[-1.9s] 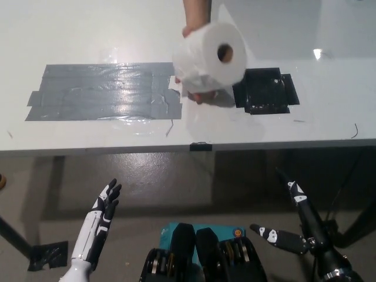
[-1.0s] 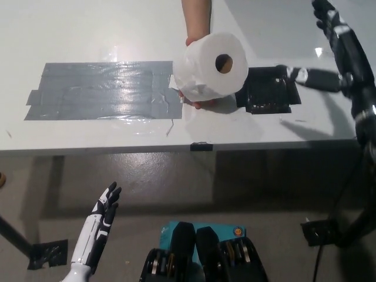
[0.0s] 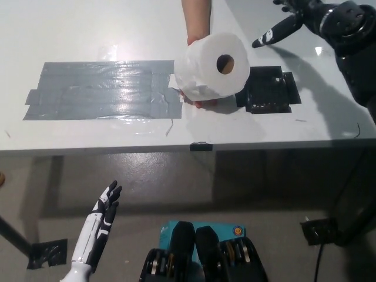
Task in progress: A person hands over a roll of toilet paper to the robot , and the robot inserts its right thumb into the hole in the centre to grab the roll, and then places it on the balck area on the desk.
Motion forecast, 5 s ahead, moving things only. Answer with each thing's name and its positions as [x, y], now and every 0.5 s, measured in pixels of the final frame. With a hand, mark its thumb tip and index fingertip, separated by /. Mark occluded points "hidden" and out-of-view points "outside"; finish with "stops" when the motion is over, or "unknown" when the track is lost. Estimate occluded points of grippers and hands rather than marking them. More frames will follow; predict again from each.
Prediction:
white toilet paper roll: [212, 67] [212, 67] [212, 67] [212, 66] [214, 66] [215, 67] [223, 70] [226, 64] [225, 70] [226, 73] [236, 48]
left robot hand: [117, 203]/[116, 181] [117, 202]/[116, 180] [117, 201]/[116, 180] [119, 201]/[118, 180] [120, 202]/[119, 180] [121, 202]/[120, 180] [121, 203]/[120, 181] [121, 203]/[121, 181] [121, 201]/[121, 179] [121, 196]/[121, 174] [121, 194]/[121, 173]
right robot hand: [253, 45]/[267, 0] [230, 63]/[232, 6] [231, 63]/[235, 6] [230, 64]/[236, 8] [226, 67]/[229, 14] [224, 69]/[226, 20] [230, 74]/[229, 24] [232, 66]/[230, 17] [231, 73]/[229, 39] [234, 75]/[234, 48] [246, 55]/[246, 36]
human hand: [182, 94]/[199, 107] [182, 93]/[199, 106] [182, 93]/[199, 106] [182, 92]/[199, 106] [185, 93]/[202, 106] [187, 95]/[203, 107] [195, 98]/[210, 108] [198, 92]/[220, 101] [197, 95]/[217, 103] [195, 79]/[217, 94] [203, 63]/[223, 76]

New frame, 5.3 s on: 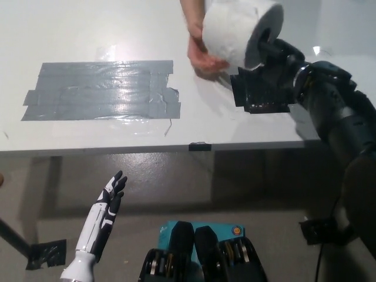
white toilet paper roll: [243, 33] [270, 39] [291, 45] [280, 74] [275, 81] [270, 79] [254, 68] [246, 63] stops
left robot hand: [122, 193]/[121, 172] [121, 193]/[120, 171] [121, 193]/[120, 171] [121, 192]/[120, 170] [120, 192]/[119, 170] [121, 192]/[120, 170] [121, 192]/[121, 170] [122, 184]/[122, 163] [124, 172]/[123, 150] [125, 168]/[125, 146] [125, 168]/[125, 146]
right robot hand: [254, 43]/[254, 28] [282, 43]/[284, 28] [301, 51]/[305, 31] [290, 77]/[291, 54] [285, 86]/[284, 59] [276, 81]/[275, 48] [269, 53]/[276, 16] [267, 27]/[285, 0] [267, 13]/[291, 0] [251, 127]/[268, 61] [251, 180]/[278, 111]

